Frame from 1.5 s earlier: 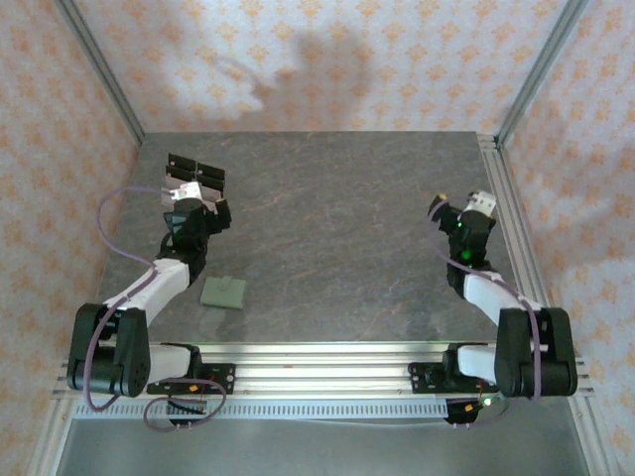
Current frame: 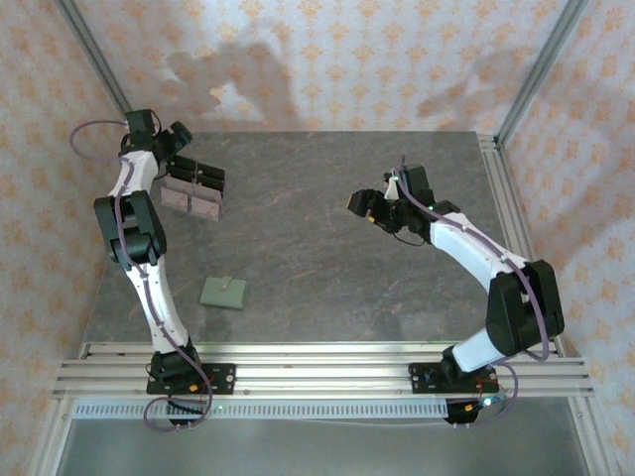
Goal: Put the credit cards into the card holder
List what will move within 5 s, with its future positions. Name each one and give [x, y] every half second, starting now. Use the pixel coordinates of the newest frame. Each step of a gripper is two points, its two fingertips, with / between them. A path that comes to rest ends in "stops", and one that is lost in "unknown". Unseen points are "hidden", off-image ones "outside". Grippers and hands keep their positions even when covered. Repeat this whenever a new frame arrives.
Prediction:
clear tiered stand with cards: [193, 187] [208, 195] [223, 204] [231, 207] [232, 208] [232, 208] [231, 208] [231, 208] [237, 207] [247, 205] [265, 202]
robot's left gripper: [159, 154]/[182, 135] [173, 154]/[197, 137] [189, 171]/[215, 155] [199, 182]/[224, 165] [198, 182]/[223, 165] [192, 189]/[218, 172] [196, 189]/[221, 172] [197, 190]/[223, 172] [199, 189]/[225, 172] [212, 188]/[238, 173] [235, 176]/[263, 163]
robot's right gripper: [351, 206]/[369, 217] [349, 208]/[368, 219] [316, 200]/[334, 208] [283, 202]/[296, 205] [270, 207]/[282, 209] [271, 213]/[283, 215] [279, 217]/[290, 219] [273, 202]/[283, 204] [273, 201]/[283, 204] [286, 198]/[296, 202] [309, 196]/[319, 200]

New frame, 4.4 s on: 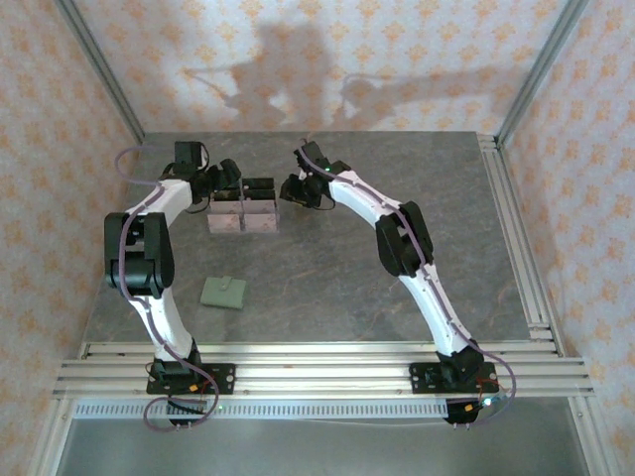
clear tiered stand with cards: [243, 205] [262, 202] [279, 199] [305, 198] [331, 197] [349, 195] [353, 191] [353, 195] [353, 200] stops
robot's left gripper: [209, 189]/[235, 173] [231, 179]/[259, 166] [246, 179]/[274, 166] [272, 175]/[301, 165] [304, 174]/[332, 165] [317, 173]/[347, 164] stops
robot's right gripper: [283, 198]/[293, 202] [305, 197]/[315, 201] [319, 195]/[329, 199] [343, 196]/[353, 201] [375, 193]/[383, 200] [390, 193]/[400, 201] [398, 185]/[409, 195] [397, 190]/[408, 199] [397, 199]/[407, 209] [407, 202]/[417, 212] [407, 201]/[418, 212]

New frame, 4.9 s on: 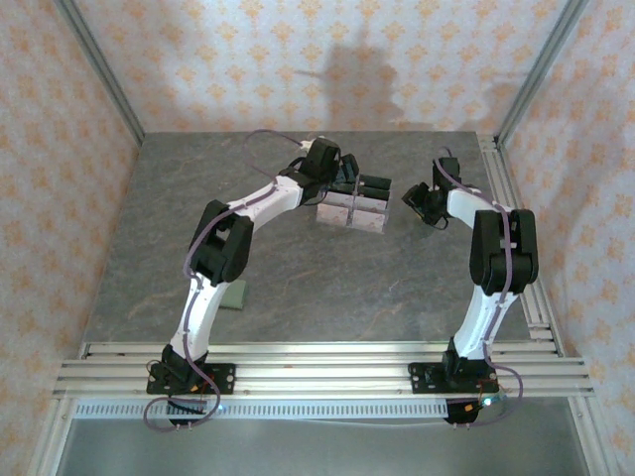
green card holder wallet: [223, 293] [223, 293] [223, 293] [223, 293] [223, 293] [224, 291] [233, 276] [266, 234] [317, 212] [322, 213] [326, 215]
robot's left gripper: [321, 176]/[350, 165] [313, 167]/[342, 155] [230, 204]/[262, 184] [208, 297]/[227, 267] [207, 311]/[217, 278] [209, 305]/[216, 279] [210, 285]/[211, 283] [250, 222]/[251, 222] [307, 199]/[307, 199] [313, 199]/[313, 199] [316, 201]/[316, 201]
robot's right gripper: [407, 202]/[418, 212] [407, 201]/[418, 212] [403, 190]/[414, 201] [348, 227]/[361, 234] [345, 228]/[358, 235] [344, 228]/[357, 235] [343, 225]/[356, 231] [333, 222]/[346, 226] [322, 214]/[336, 216] [322, 213]/[336, 215] [330, 211]/[330, 211]

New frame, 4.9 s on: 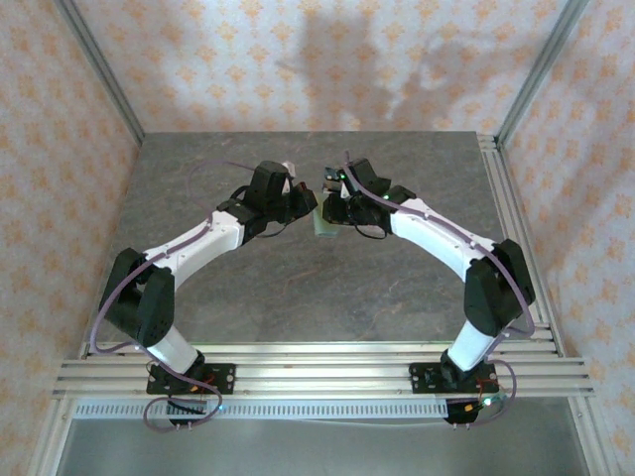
green card holder wallet: [325, 214] [326, 219] [321, 242] [317, 259] [318, 263] [320, 264] [321, 264] [321, 264] [321, 264] [322, 264] [331, 264]
robot's left gripper: [316, 201]/[316, 201] [315, 204]/[316, 204] [303, 227]/[310, 223] [283, 245]/[304, 236] [282, 244]/[302, 237] [280, 252]/[300, 245] [274, 248]/[297, 241] [268, 247]/[293, 241] [285, 255]/[306, 250] [297, 253]/[310, 248] [313, 243]/[325, 238]
robot's right gripper: [327, 212]/[333, 212] [346, 216]/[346, 216] [342, 227]/[342, 227] [334, 243]/[334, 243] [337, 238]/[337, 238] [354, 252]/[364, 255] [336, 246]/[345, 248] [343, 269]/[347, 270] stops

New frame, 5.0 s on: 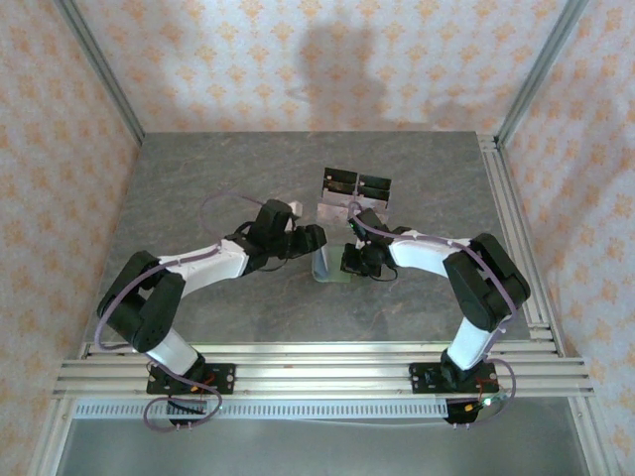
robot's left gripper: [312, 243]/[325, 238] [316, 247]/[324, 244] [320, 245]/[320, 245] [314, 247]/[314, 247] [310, 252]/[310, 252] [310, 253]/[310, 253] [305, 256]/[309, 255] [280, 255]/[299, 250] [258, 250]/[277, 242] [270, 252]/[296, 245] [288, 257]/[319, 255]
robot's right gripper: [346, 269]/[348, 270] [346, 269]/[348, 269] [345, 269]/[349, 270] [359, 256]/[370, 259] [344, 255]/[357, 257] [340, 258]/[353, 259] [322, 255]/[334, 258] [312, 258]/[323, 261] [284, 245]/[295, 248] [332, 202]/[345, 206] [367, 198]/[380, 199]

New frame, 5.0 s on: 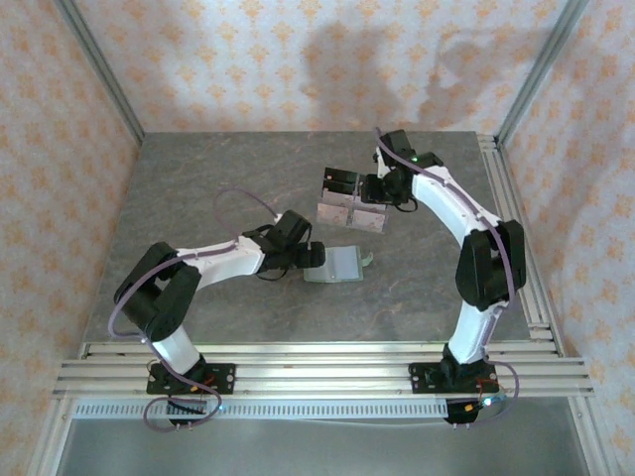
robot's right gripper: [367, 198]/[380, 199] [367, 207]/[378, 206] [362, 214]/[373, 211] [365, 215]/[374, 212] [358, 221]/[364, 219] [356, 219]/[364, 215] [355, 222]/[361, 218] [356, 219]/[356, 219] [352, 221]/[356, 219] stops

